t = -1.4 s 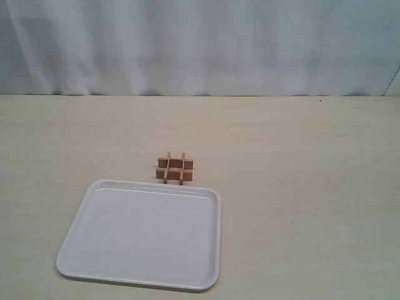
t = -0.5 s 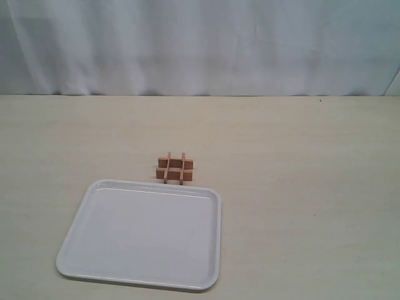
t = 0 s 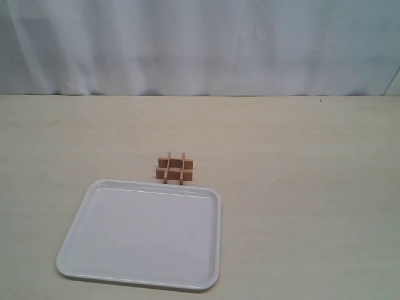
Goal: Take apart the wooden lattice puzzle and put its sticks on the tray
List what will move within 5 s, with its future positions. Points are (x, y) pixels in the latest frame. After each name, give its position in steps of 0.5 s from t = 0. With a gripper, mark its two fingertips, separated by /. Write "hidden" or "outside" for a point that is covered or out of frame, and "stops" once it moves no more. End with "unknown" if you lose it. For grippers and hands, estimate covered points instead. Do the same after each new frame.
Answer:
notched wooden stick: (182, 169) (182, 169) (182, 169) (182, 169) (182, 169) (182, 169) (182, 169) (187, 170) (185, 162) (178, 148) (163, 141)
notched wooden stick: (174, 174) (174, 174) (174, 174) (174, 174) (174, 174) (174, 174) (174, 174) (179, 175) (182, 175) stops
robot's right gripper: outside outside outside (314, 107)/(316, 107) (247, 115)/(250, 115) (208, 132)/(210, 131) (179, 150)/(192, 149) (181, 153)/(188, 153) (185, 152)/(188, 152) (185, 138)/(188, 138) (150, 121)/(153, 120)

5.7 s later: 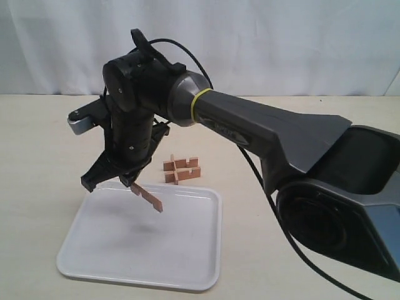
notched wooden stick: (146, 196) (160, 216) (160, 221) stops
notched wooden stick: (174, 169) (174, 169) (174, 169) (174, 169) (174, 169) (174, 169) (174, 169) (175, 169) (181, 170) (176, 162) (162, 143)
notched wooden stick: (182, 174) (182, 174) (182, 174) (182, 174) (182, 174) (182, 174) (182, 174) (183, 174) (191, 172) stops
robot's right gripper: (127, 184)/(129, 181) (142, 210)/(144, 208) (137, 208)/(140, 206) (132, 215)/(146, 201) (123, 189)/(142, 172) (170, 148)/(190, 139) (162, 155)/(181, 147) (165, 157)/(180, 151) (171, 155)/(174, 154) (174, 151)/(176, 150) (150, 128)/(152, 127)

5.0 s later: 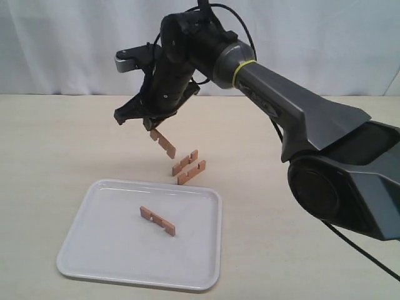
notched wooden stick: (162, 143) (162, 180) (180, 196) (191, 209) (189, 214) stops
robot's right gripper: (150, 128)/(152, 127) (140, 167)/(142, 165) (171, 190)/(173, 187) (173, 202)/(175, 200) (168, 201)/(170, 199) (157, 195)/(174, 179) (198, 147)/(220, 143) (189, 163)/(211, 165) (190, 170)/(207, 172) (190, 170)/(206, 172) (179, 141)/(201, 143)

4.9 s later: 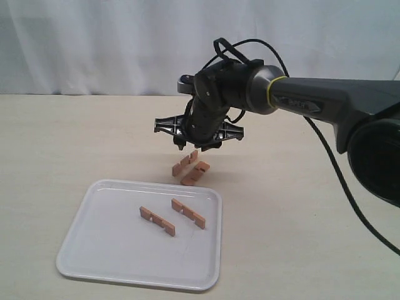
notched wooden stick: (185, 163) (186, 166) (186, 162) (159, 138) (129, 206) (118, 235) stops
notched wooden stick: (196, 174) (195, 174) (202, 176) (202, 176) (202, 176) (202, 176) (202, 176) (202, 176) (205, 176) (219, 182) (236, 191)
robot's right gripper: (181, 146)/(203, 149) (181, 158)/(199, 160) (185, 152)/(188, 152) (151, 126)/(154, 126) (103, 232)/(106, 229) (102, 240)/(121, 221) (112, 198)/(137, 174) (192, 168)/(219, 161) (197, 168)/(223, 162) (200, 170)/(217, 167) (213, 146)/(215, 146)

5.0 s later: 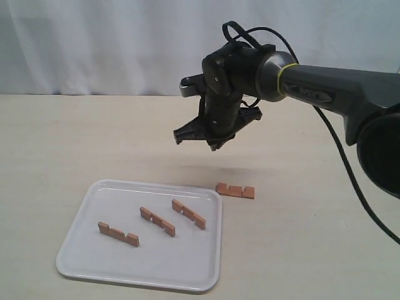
notched wooden stick: (236, 191) (236, 191) (236, 191) (236, 191) (236, 191) (236, 191) (234, 189) (230, 172) (226, 154) (211, 163) (188, 189)
robot's right gripper: (213, 146)/(215, 146) (246, 188)/(253, 178) (249, 207)/(252, 195) (250, 197)/(255, 186) (244, 198)/(254, 181) (242, 199)/(255, 182) (241, 201)/(254, 186) (247, 189)/(255, 180) (245, 165)/(254, 156) (225, 169)/(235, 161) (216, 174)/(225, 165)

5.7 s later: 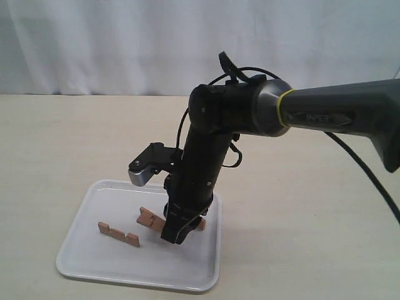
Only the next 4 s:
notched wooden stick: (157, 224) (158, 231) (160, 237) (161, 242) stops
robot's right gripper: (175, 241)/(182, 228) (172, 245)/(181, 230) (172, 249)/(185, 226) (232, 201)/(234, 200) (334, 199)/(336, 198) (362, 139)/(365, 139) (387, 115)/(390, 115) stops

